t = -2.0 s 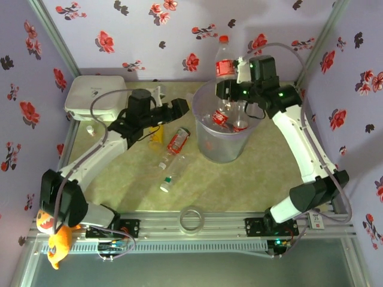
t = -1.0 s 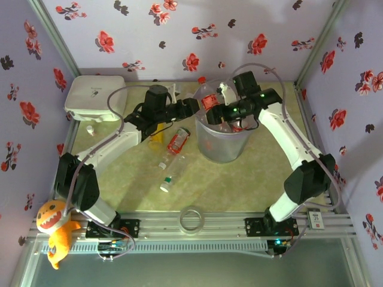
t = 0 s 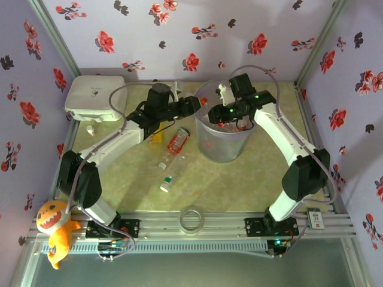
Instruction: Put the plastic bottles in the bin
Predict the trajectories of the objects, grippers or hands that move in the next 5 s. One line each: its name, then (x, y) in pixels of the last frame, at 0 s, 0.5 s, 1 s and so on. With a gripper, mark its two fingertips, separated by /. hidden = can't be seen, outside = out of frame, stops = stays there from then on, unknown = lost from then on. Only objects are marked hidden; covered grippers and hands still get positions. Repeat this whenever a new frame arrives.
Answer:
yellow bottle: (156, 130) (156, 130) (156, 130) (156, 130) (156, 131) (155, 129) (147, 117) (152, 112) (164, 106) (171, 99) (200, 79)
robot's left gripper: (193, 105)/(200, 102) (189, 108)/(201, 103) (148, 100)/(164, 93) (146, 107)/(160, 103) (147, 117)/(159, 114) (149, 120)/(157, 119) (142, 105)/(149, 103) (139, 95)/(144, 91) (155, 87)/(159, 83) (150, 88)/(161, 80) (151, 95)/(162, 89)
robot's right gripper: (211, 120)/(219, 119) (220, 102)/(232, 100) (230, 100)/(244, 99) (236, 106)/(251, 105) (239, 108)/(255, 107) (239, 108)/(255, 107) (230, 106)/(245, 105) (179, 112)/(195, 106) (159, 121)/(174, 116) (162, 116)/(173, 113) (204, 87)/(215, 85)

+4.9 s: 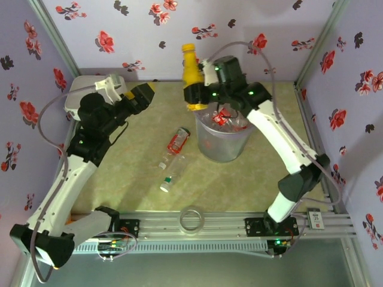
clear cola bottle with red cap: (223, 118) (223, 118) (223, 118) (224, 118) (226, 117) (229, 115) (233, 115) (249, 116) (256, 119) stops
clear cola bottle with red cap: (239, 122) (239, 122) (240, 122) (241, 122) (240, 122) (240, 122) (244, 122) (258, 124) (265, 125) stops
yellow bottle: (193, 78) (229, 80) (224, 96) (219, 112) (218, 118) (218, 119) (223, 118) (238, 119) (244, 120) stops
translucent plastic bin: (226, 120) (226, 120) (226, 120) (227, 120) (227, 120) (227, 120) (231, 120) (246, 120) (254, 122) stops
robot's left gripper: (138, 90)/(150, 83) (181, 113)/(192, 108) (192, 111)/(201, 107) (192, 111)/(201, 107) (193, 110)/(201, 107) (194, 110)/(201, 107) (196, 108)/(204, 104) (212, 106)/(220, 103) (220, 111)/(232, 108) (178, 106)/(195, 103) (154, 141)/(173, 142)
robot's right gripper: (186, 94)/(197, 92) (220, 99)/(232, 96) (215, 120)/(225, 116) (214, 123)/(229, 117) (219, 114)/(227, 111) (216, 118)/(223, 116) (234, 101)/(247, 99) (249, 98)/(264, 99) stops

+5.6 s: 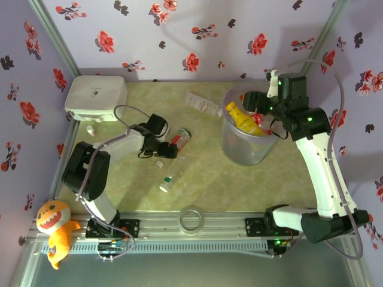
bottle with red and green label: (175, 146) (173, 133) (171, 117) (178, 111) (181, 108) (181, 108) (199, 97) (222, 83) (245, 70) (253, 74) (260, 82)
robot's left gripper: (155, 152)/(172, 153) (158, 153)/(170, 154) (161, 132)/(172, 132) (175, 123)/(184, 120) (179, 121)/(188, 119) (179, 122)/(187, 119) (176, 122)/(189, 119) (173, 123)/(187, 121) (179, 124)/(194, 122) (210, 115)/(224, 115) (218, 114)/(231, 113)
robot's right gripper: (248, 99)/(268, 100) (247, 100)/(268, 100) (225, 100)/(244, 100) (186, 94)/(203, 94) (174, 98)/(187, 99) (176, 99)/(184, 100) (176, 96)/(184, 96) (185, 81)/(193, 80) (236, 62)/(246, 61) (260, 70)/(272, 66) (254, 83)/(263, 76)

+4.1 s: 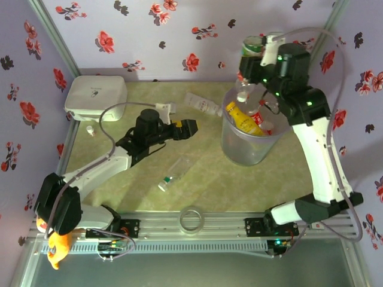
bottle with red and green label: (248, 68) (254, 76) (261, 83) (265, 94) (269, 105) (272, 115) (273, 119) stops
robot's left gripper: (182, 122)/(197, 121) (212, 115)/(226, 115) (218, 114)/(231, 113) (219, 113)/(232, 113) (220, 113)/(232, 112) (220, 113)/(233, 112) (220, 113)/(233, 112) (221, 113)/(234, 112) (221, 113)/(234, 112) (223, 112)/(238, 111) (199, 108)/(215, 110)
robot's right gripper: (244, 60)/(254, 59) (259, 74)/(270, 69) (254, 83)/(262, 76) (252, 96)/(260, 87) (250, 107)/(266, 91) (263, 92)/(279, 84) (271, 101)/(279, 100) (269, 99)/(282, 98) (267, 113)/(277, 113) (267, 98)/(283, 99) (259, 96)/(282, 99)

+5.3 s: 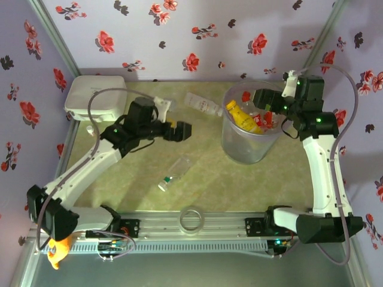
clear bottle with green band: (175, 173) (175, 173) (175, 173) (171, 165) (168, 157) (167, 125) (168, 120) (169, 121) (171, 118) (180, 96) (196, 75)
robot's left gripper: (172, 123)/(190, 126) (150, 172)/(167, 175) (157, 179)/(170, 182) (161, 180)/(169, 182) (164, 170)/(171, 171) (170, 135)/(178, 135) (161, 134)/(168, 133) (167, 134)/(173, 134) (170, 136)/(176, 136) (165, 134)/(180, 134) (171, 135)/(184, 136)
robot's right gripper: (258, 96)/(281, 100) (250, 98)/(272, 101) (250, 98)/(273, 101) (251, 99)/(275, 102) (249, 99)/(271, 102) (211, 101)/(230, 100) (161, 116)/(179, 114) (156, 111)/(173, 111) (159, 110)/(170, 109) (162, 104)/(172, 104) (182, 63)/(194, 62)

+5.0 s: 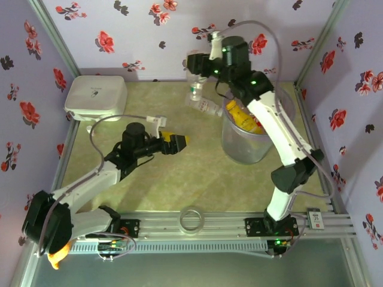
clear bottle with green band: (196, 75) (271, 81) (282, 104) (279, 116) (280, 117) (283, 116) (278, 120) stops
robot's left gripper: (174, 134)/(187, 135) (204, 113)/(214, 113) (221, 116)/(229, 115) (221, 115)/(231, 113) (221, 108)/(233, 107) (222, 108)/(234, 107) (223, 107)/(234, 106) (220, 107)/(234, 106) (189, 94)/(204, 88) (182, 84)/(200, 80) (189, 87)/(207, 90)
robot's right gripper: (190, 59)/(203, 58) (268, 63)/(282, 65) (280, 86)/(294, 89) (275, 103)/(287, 107) (276, 104)/(292, 110) (286, 89)/(302, 93) (278, 108)/(290, 110) (283, 102)/(295, 104) (280, 105)/(291, 108) (280, 106)/(291, 109) (281, 110)/(292, 113)

